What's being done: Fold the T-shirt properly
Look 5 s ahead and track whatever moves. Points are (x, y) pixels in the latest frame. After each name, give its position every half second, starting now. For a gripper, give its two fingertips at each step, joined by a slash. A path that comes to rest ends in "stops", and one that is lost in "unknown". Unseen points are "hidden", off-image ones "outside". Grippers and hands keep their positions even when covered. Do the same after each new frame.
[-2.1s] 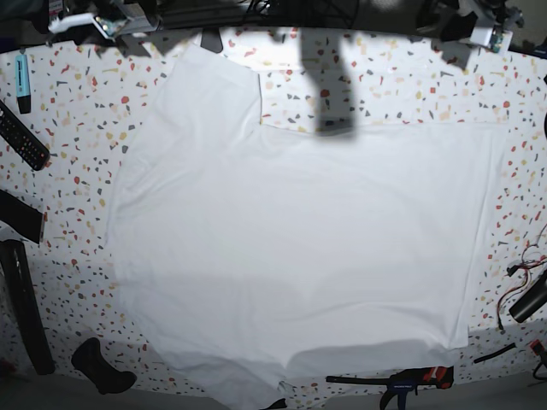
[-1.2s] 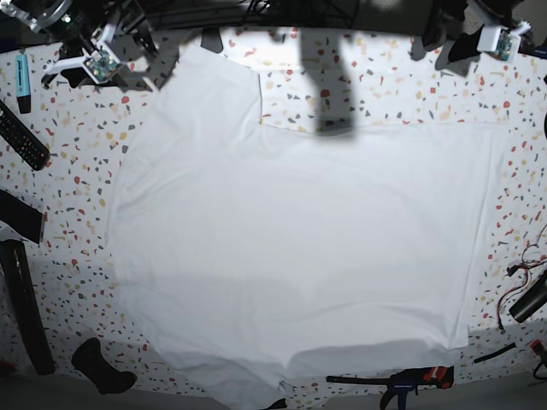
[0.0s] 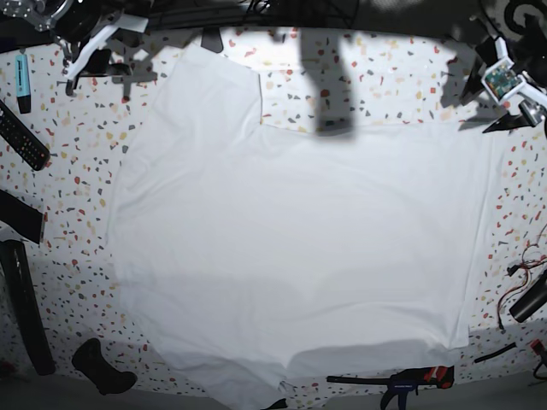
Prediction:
robot's left gripper: (484, 123)/(465, 97) (505, 128)/(487, 100) (483, 121)/(473, 97) (494, 141)/(483, 117) (481, 125)/(481, 125) (481, 125)/(481, 125) (481, 125)/(481, 125) (481, 125)/(481, 125) (481, 125)/(481, 125) (481, 126)/(481, 125) (484, 162)/(483, 162)
robot's right gripper: (144, 33)/(139, 65) (158, 25)/(149, 57) (158, 25)/(149, 57) (160, 24)/(150, 57) (174, 16)/(164, 50) (202, 22)/(199, 53) (195, 41)/(193, 69) (207, 28)/(204, 57) (209, 35)/(206, 56) (200, 75)/(200, 77) (206, 156)/(205, 157)

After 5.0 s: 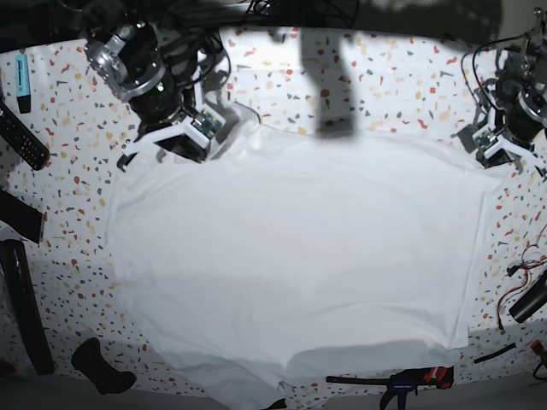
white T-shirt: (290, 244) (288, 252) (289, 267) (290, 284) (291, 287) stops
robot's left gripper: (484, 162)/(483, 162) (472, 204)/(472, 204) (473, 230)/(472, 230) (481, 253)/(480, 252) (485, 253)/(484, 253) (484, 256)/(484, 256) (483, 256)/(483, 255) (483, 256)/(483, 255) (487, 276)/(483, 275) (484, 279)/(472, 277) (461, 252)/(449, 250)
robot's right gripper: (206, 156)/(205, 157) (228, 227)/(227, 228) (221, 282)/(220, 283) (217, 329)/(216, 330) (221, 348)/(220, 349) (215, 349)/(203, 356) (206, 363)/(188, 373) (206, 382)/(186, 388) (209, 348)/(190, 355) (237, 328)/(218, 336) (223, 288)/(205, 293)

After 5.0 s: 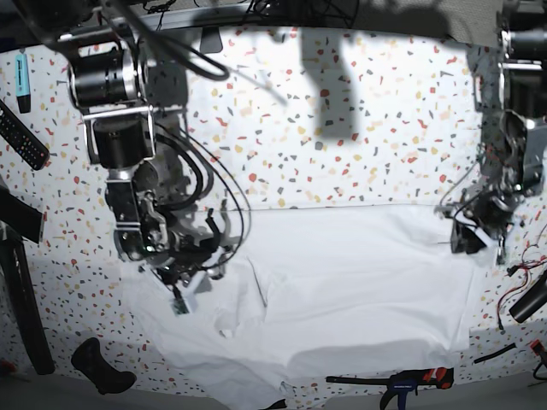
white T-shirt: (292, 289) (292, 284) (293, 266) (294, 227) (293, 190) (287, 168) (277, 164) (280, 164) (280, 163) (278, 163) (266, 159)
robot's left gripper: (461, 252)/(449, 250) (452, 234)/(440, 232) (449, 212)/(437, 209) (459, 155)/(446, 149) (433, 87)/(420, 80) (430, 75)/(417, 67) (436, 57)/(424, 47) (465, 69)/(453, 59) (484, 70)/(471, 61) (486, 84)/(473, 75) (490, 93)/(477, 84)
robot's right gripper: (223, 288)/(205, 293) (223, 251)/(206, 257) (233, 212)/(215, 220) (231, 149)/(213, 160) (231, 75)/(214, 88) (201, 68)/(183, 79) (164, 71)/(146, 81) (154, 72)/(136, 82) (153, 71)/(135, 81) (151, 70)/(133, 81) (134, 64)/(116, 74)

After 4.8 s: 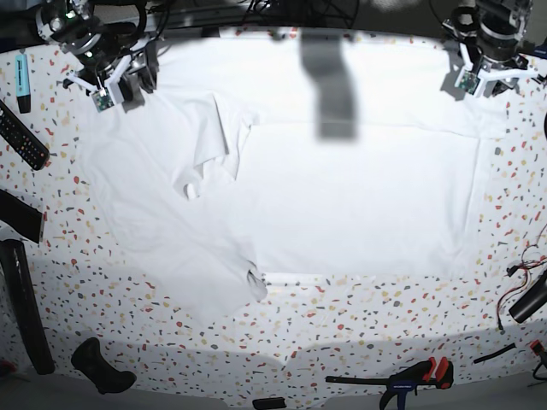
white T-shirt: (278, 163) (250, 152) (246, 149) stops
robot's left gripper: (490, 93)/(477, 84) (492, 104)/(478, 95) (497, 143)/(483, 135) (458, 215)/(443, 205) (452, 288)/(431, 283) (442, 282)/(424, 282) (436, 260)/(419, 262) (420, 260)/(404, 262) (419, 259)/(405, 261) (412, 258)/(411, 258) (412, 259)/(411, 259)
robot's right gripper: (149, 70)/(131, 81) (127, 58)/(109, 69) (129, 90)/(109, 103) (114, 171)/(92, 181) (111, 163)/(83, 175) (115, 155)/(87, 166) (115, 153)/(86, 164) (115, 153)/(86, 164) (115, 154)/(87, 166) (87, 206)/(58, 211) (94, 256)/(71, 255)

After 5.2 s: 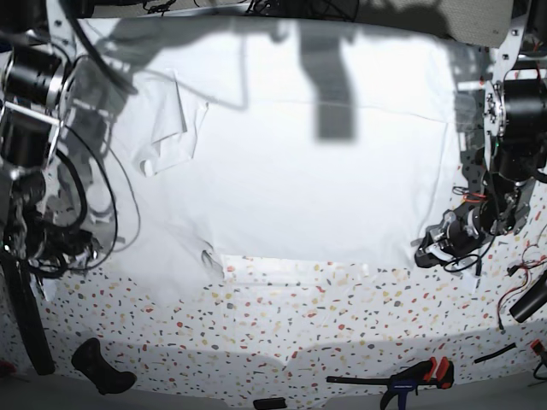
white T-shirt: (244, 147) (244, 147) (244, 147) (259, 156) (274, 172) (283, 189) (290, 191) (294, 183) (288, 163) (286, 149) (286, 146)
robot's left gripper: (412, 259)/(411, 259) (412, 258)/(411, 258) (412, 258)/(411, 258) (425, 269)/(424, 269) (437, 313)/(436, 313) (461, 302)/(460, 302) (481, 308)/(480, 308) (468, 285)/(467, 286) (472, 251)/(471, 251) (469, 191)/(468, 191) (469, 184)/(467, 183)
robot's right gripper: (99, 265)/(79, 263) (119, 247)/(99, 248) (121, 245)/(119, 245) (142, 263)/(141, 264) (143, 319)/(142, 319) (122, 318)/(121, 318) (120, 306)/(119, 307) (105, 272)/(103, 272) (80, 232)/(79, 233) (103, 192)/(102, 192) (110, 166)/(105, 167)

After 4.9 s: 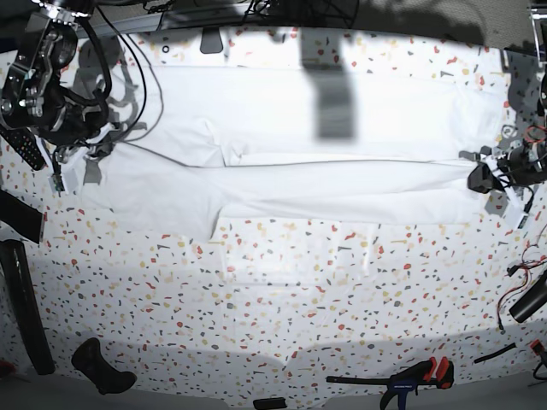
robot's left gripper: (468, 185)/(467, 184) (476, 182)/(470, 180) (478, 187)/(465, 182) (467, 186)/(454, 181) stops
robot's right gripper: (110, 167)/(108, 168) (126, 170)/(108, 175) (112, 247)/(95, 250) (121, 269)/(108, 264) (126, 256)/(113, 251) (143, 256)/(142, 256) (125, 265)/(112, 260) (136, 261)/(122, 256) (151, 239)/(147, 236) (141, 260)/(141, 260) (160, 268)/(159, 268)

